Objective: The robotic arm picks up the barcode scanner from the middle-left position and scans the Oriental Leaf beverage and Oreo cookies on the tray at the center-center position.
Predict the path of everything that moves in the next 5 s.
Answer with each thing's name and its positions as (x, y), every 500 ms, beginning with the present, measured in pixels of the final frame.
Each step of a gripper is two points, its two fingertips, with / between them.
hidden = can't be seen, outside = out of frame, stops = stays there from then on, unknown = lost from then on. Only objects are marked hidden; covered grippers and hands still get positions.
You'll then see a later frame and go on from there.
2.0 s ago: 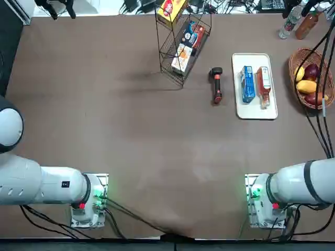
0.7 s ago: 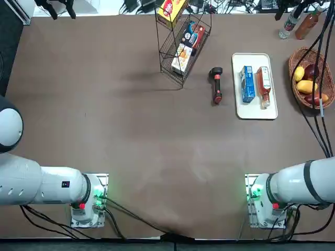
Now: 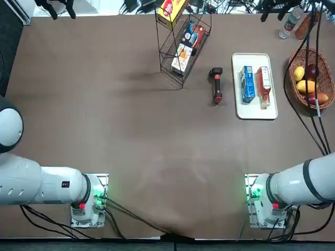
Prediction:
right gripper: (263, 21)/(280, 20) (243, 28)/(259, 27) (232, 36)/(247, 36) (224, 44)/(239, 45) (219, 56)/(234, 57) (216, 68)/(229, 69) (214, 80)/(227, 80) (214, 84)/(226, 84) (213, 86)/(226, 87) (213, 89)/(225, 90) (215, 90)/(222, 90)

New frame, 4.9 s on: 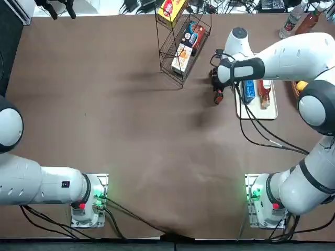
black and red barcode scanner: (217, 85) (217, 81) (229, 74) (241, 68) (253, 62) (258, 65) (258, 68) (258, 71) (258, 72) (261, 70) (265, 70)
right gripper: (215, 90)/(222, 91) (214, 85)/(221, 86) (226, 79)/(233, 79) (238, 73)/(245, 73) (250, 67)/(258, 67) (255, 70)/(263, 70) (255, 74)/(263, 73) (255, 77)/(263, 76) (255, 78)/(263, 77) (258, 77)/(266, 76) (262, 76)/(270, 75)

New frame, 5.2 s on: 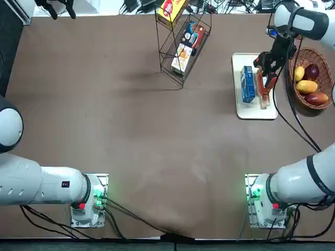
black and red barcode scanner: (266, 70) (269, 70) (269, 67) (272, 64) (274, 64) (277, 66) (279, 68) (279, 70) (278, 70) (277, 69) (277, 66)
right gripper: (264, 76)/(271, 75) (266, 76)/(274, 75) (267, 73)/(274, 72) (270, 70)/(277, 68) (272, 70)/(279, 68) (275, 72)/(282, 71) (277, 75)/(284, 74) (277, 77)/(284, 75) (276, 76)/(283, 75) (275, 75)/(283, 74) (275, 72)/(282, 71)

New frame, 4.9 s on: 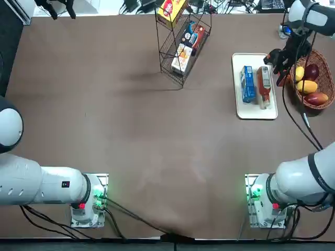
black and red barcode scanner: (277, 67) (273, 59) (270, 53) (266, 47) (260, 46) (250, 47) (240, 50) (228, 61) (224, 70) (220, 76) (214, 83)
right gripper: (275, 73)/(283, 72) (271, 65)/(278, 63) (268, 59)/(275, 58) (264, 54)/(272, 52) (258, 53)/(265, 52) (247, 55)/(255, 54) (237, 57)/(244, 56) (225, 69)/(233, 68) (220, 77)/(228, 77) (217, 82)/(225, 82) (212, 88)/(219, 89)

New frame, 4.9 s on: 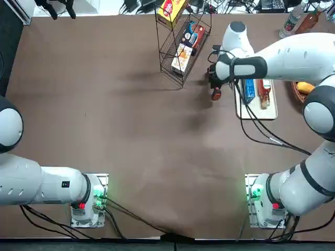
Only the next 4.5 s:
right gripper: (212, 88)/(219, 88) (210, 92)/(217, 92) (208, 92)/(217, 93) (205, 80)/(225, 87) (214, 58)/(229, 60) (237, 40)/(253, 40) (260, 26)/(277, 25) (277, 18)/(295, 16) (285, 20)/(304, 18) (291, 21)/(311, 19)

